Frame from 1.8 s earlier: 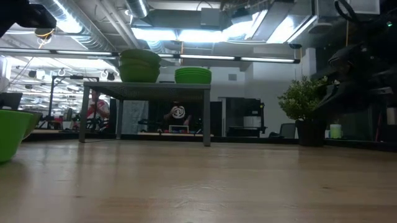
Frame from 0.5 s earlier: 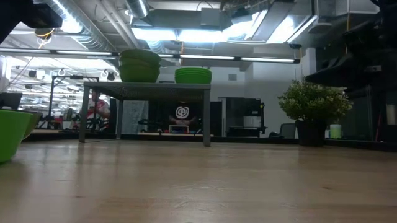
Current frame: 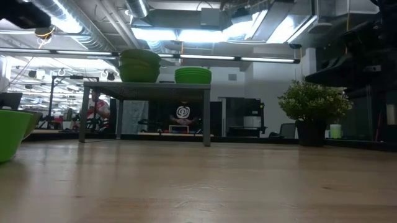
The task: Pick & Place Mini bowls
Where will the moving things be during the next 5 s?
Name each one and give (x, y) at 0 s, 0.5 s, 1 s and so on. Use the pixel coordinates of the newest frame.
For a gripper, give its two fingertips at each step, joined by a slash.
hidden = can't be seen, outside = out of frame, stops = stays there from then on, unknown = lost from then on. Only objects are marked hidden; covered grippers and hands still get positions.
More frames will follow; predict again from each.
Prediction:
olive green bowl: (11, 126) (11, 126) (11, 126) (12, 126) (15, 127) (21, 109) (41, 81) (112, 50) (169, 12) (170, 6) (168, 1)
robot's left gripper: outside outside outside outside outside outside (34, 64)/(34, 64) (114, 28)/(114, 28) outside outside outside

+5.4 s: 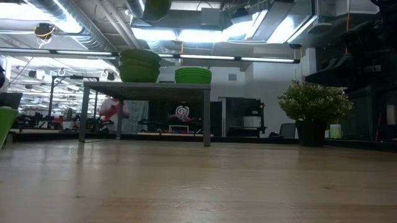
olive green bowl: (156, 4) (154, 16) (147, 45) (136, 46) (137, 47) (138, 50) (140, 55) stops
robot's left gripper: outside (158, 10)/(158, 10) (154, 36)/(154, 35) (143, 39)/(143, 39) (144, 40)/(144, 40) (145, 43)/(146, 42) (148, 45)/(150, 45) (153, 20)/(155, 18) outside outside outside

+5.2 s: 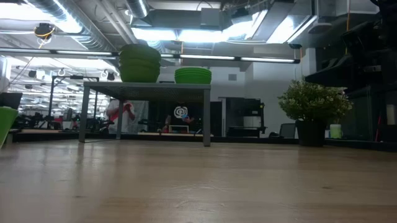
bright green bowl: (1, 131) (1, 131) (1, 131) (1, 131) (3, 134) (24, 116) (68, 64) (113, 17) (156, 0) (166, 0) (160, 4)

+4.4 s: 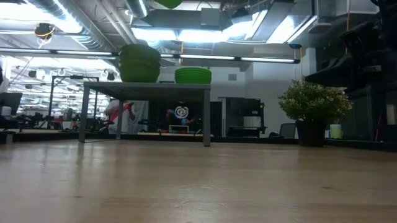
bright green bowl: (168, 0) (157, 0) (170, 19) (193, 39) (197, 60) (191, 64) (192, 69) (192, 71) (192, 71) (191, 74) (191, 74)
robot's left gripper: outside outside (178, 10)/(178, 10) (197, 30)/(197, 30) (200, 53)/(200, 53) (195, 58)/(195, 58) (196, 61)/(196, 61) (195, 63)/(196, 62) (195, 53)/(196, 52) (194, 58)/(194, 58) (201, 1)/(201, 1)

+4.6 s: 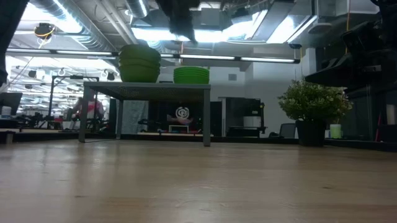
robot's left gripper: (196, 44)/(196, 44) (202, 0)/(202, 0) (189, 12)/(189, 12) (146, 17)/(146, 17) (126, 28)/(126, 27) (121, 28)/(121, 28) (118, 37)/(118, 37) (114, 41)/(114, 41) (111, 60)/(111, 60) stops

